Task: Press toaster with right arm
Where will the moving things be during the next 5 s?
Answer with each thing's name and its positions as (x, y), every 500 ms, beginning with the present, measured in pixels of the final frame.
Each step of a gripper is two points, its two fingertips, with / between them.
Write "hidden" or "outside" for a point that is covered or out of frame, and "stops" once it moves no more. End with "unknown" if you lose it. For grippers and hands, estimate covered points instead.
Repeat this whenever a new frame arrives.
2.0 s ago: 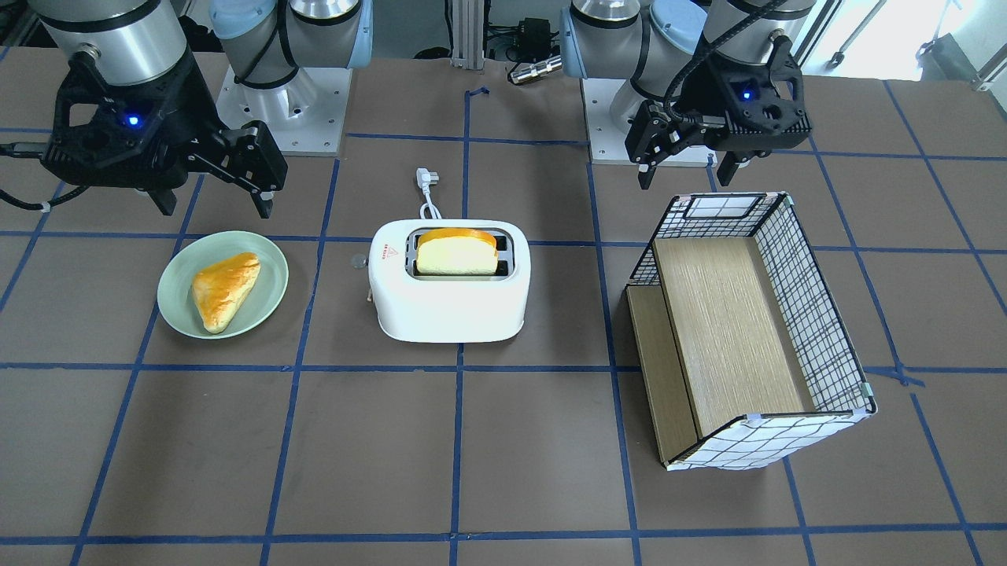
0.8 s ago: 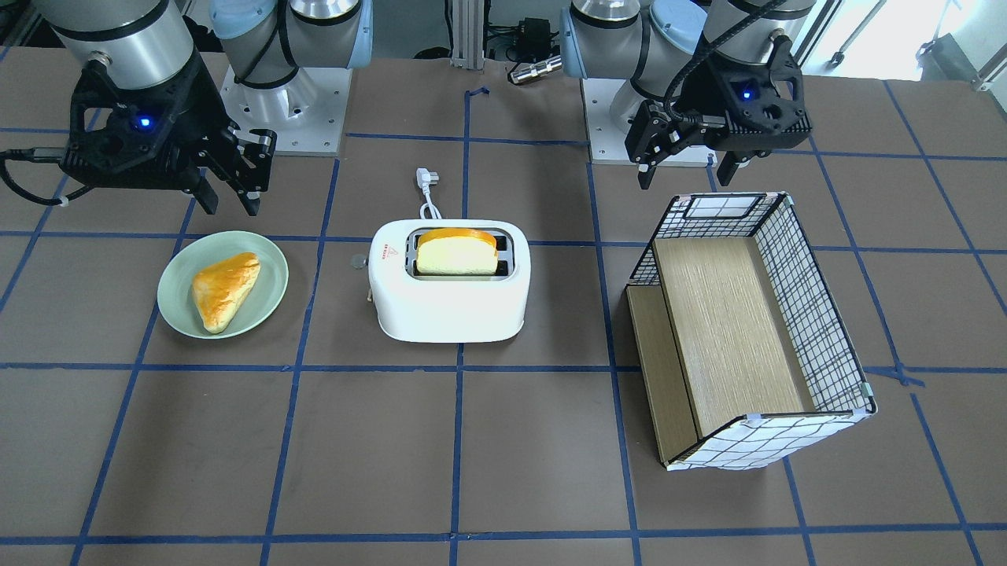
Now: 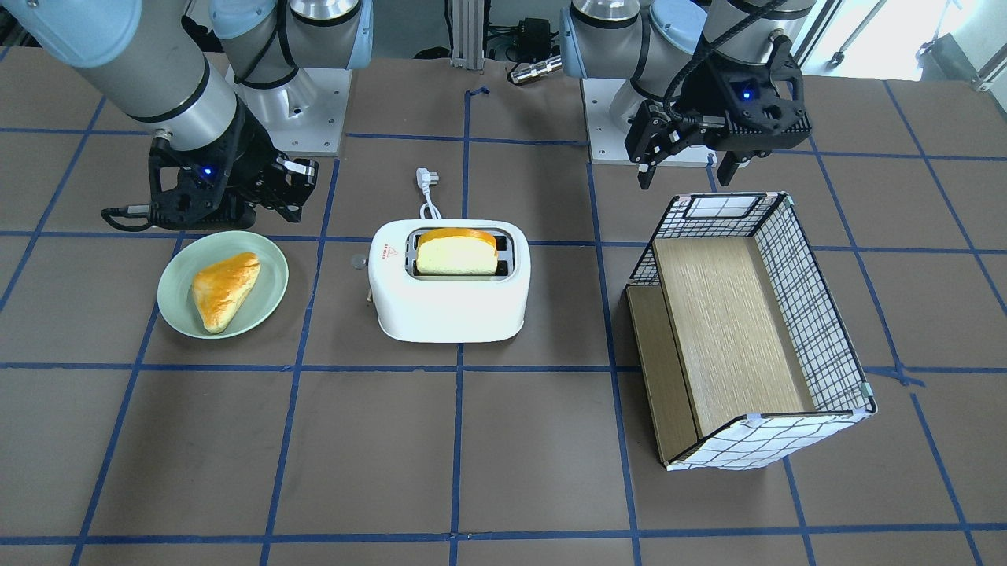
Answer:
robot's right gripper: (296, 214)/(296, 214) (326, 253)/(325, 253) (348, 267)/(348, 267) (353, 268)/(352, 268) (355, 269)/(355, 269) (357, 274)/(357, 274) (365, 275)/(365, 275) (367, 274)/(367, 274) (367, 276)/(367, 276) (359, 279)/(359, 279) (308, 263)/(308, 263)

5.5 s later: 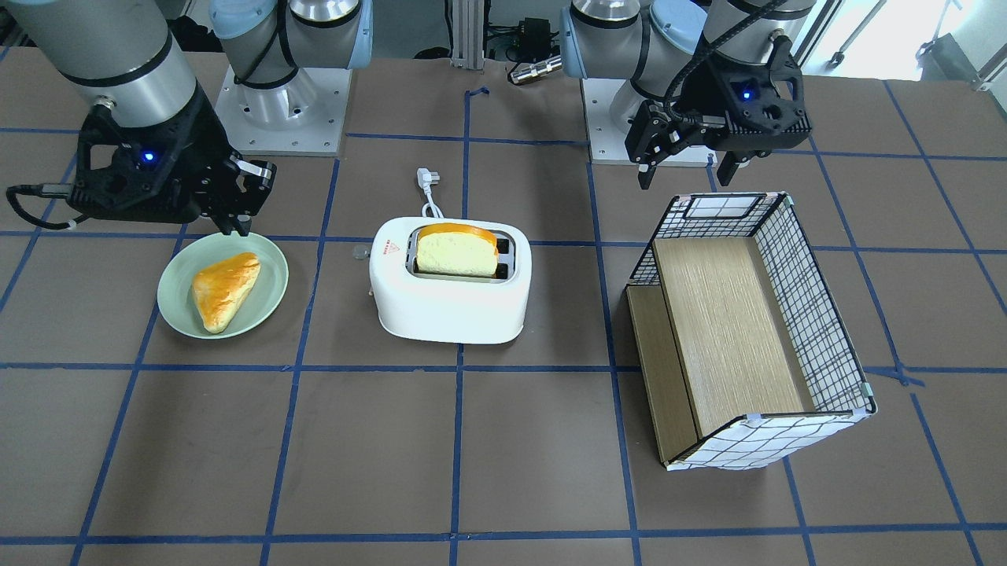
robot's right gripper: (248, 229)/(234, 228) (245, 237)/(173, 233) (253, 250)/(165, 245) (231, 263)/(138, 256) (225, 260)/(131, 253) (230, 253)/(136, 245) (229, 251)/(135, 243) (227, 250)/(132, 242) stops

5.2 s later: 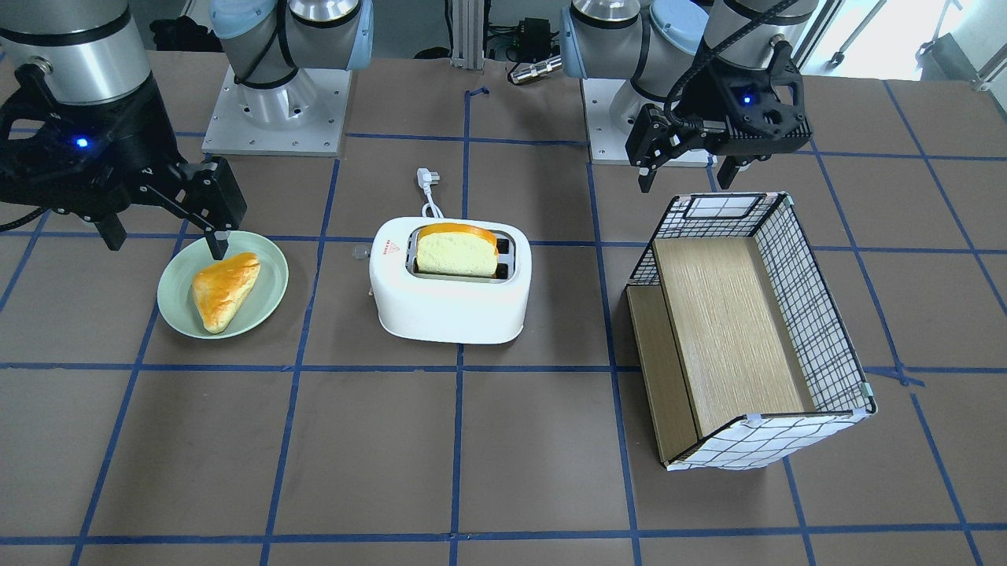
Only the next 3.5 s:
robot's right gripper: (218, 253)/(123, 244) (219, 254)/(125, 246) (216, 256)/(123, 247) (242, 241)/(154, 234) (268, 237)/(184, 234) (278, 240)/(196, 240) (266, 249)/(183, 247) (252, 255)/(169, 252)

